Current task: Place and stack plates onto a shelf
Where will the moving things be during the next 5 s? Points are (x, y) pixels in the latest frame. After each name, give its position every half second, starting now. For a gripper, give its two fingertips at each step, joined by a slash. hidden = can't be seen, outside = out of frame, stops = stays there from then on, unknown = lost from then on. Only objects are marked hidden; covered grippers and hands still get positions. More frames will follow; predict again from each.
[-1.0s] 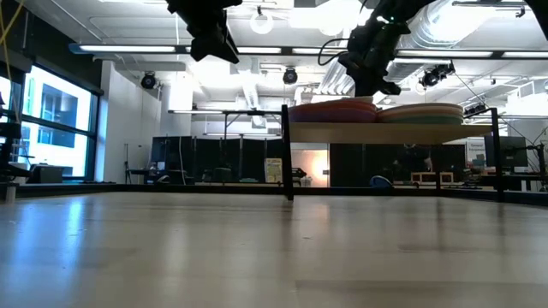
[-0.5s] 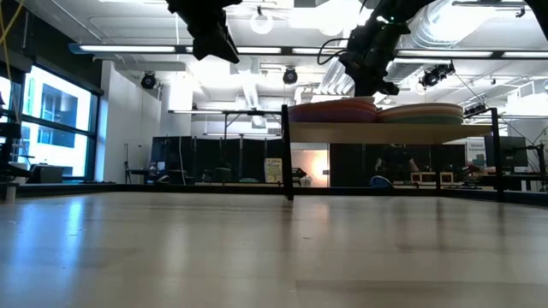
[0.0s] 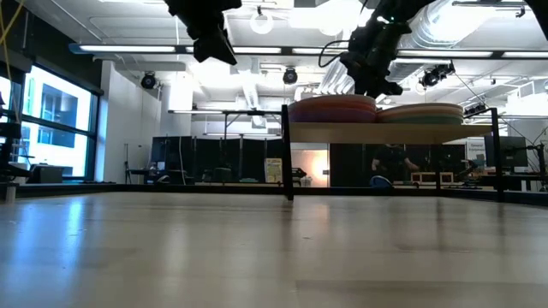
robot's left gripper: (234, 55)/(235, 62) (222, 70)/(226, 75) (188, 87)/(193, 86) (158, 76)/(162, 71) (140, 85)/(142, 78) (140, 102)/(139, 95) (146, 109)/(142, 102) (146, 109)/(142, 103) (146, 109)/(142, 102) (143, 90)/(138, 82) (136, 82)/(127, 72)
robot's right gripper: (355, 105)/(360, 109) (366, 98)/(373, 103) (353, 46)/(357, 52) (369, 37)/(370, 46) (370, 54)/(369, 65) (370, 45)/(367, 57) (375, 44)/(370, 57) (381, 58)/(377, 70) (401, 93)/(397, 103) (400, 117)/(397, 123) (406, 139)/(404, 144)

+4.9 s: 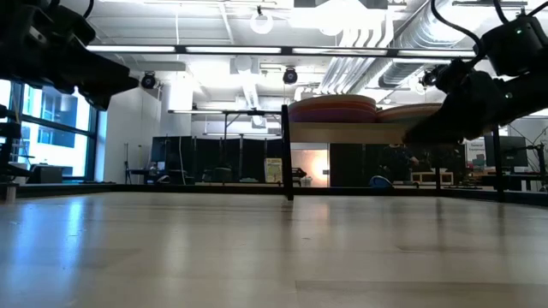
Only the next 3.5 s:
robot's right gripper: (405, 135)/(402, 140) (408, 141)/(405, 146) (417, 93)/(412, 101) (425, 65)/(418, 75) stops

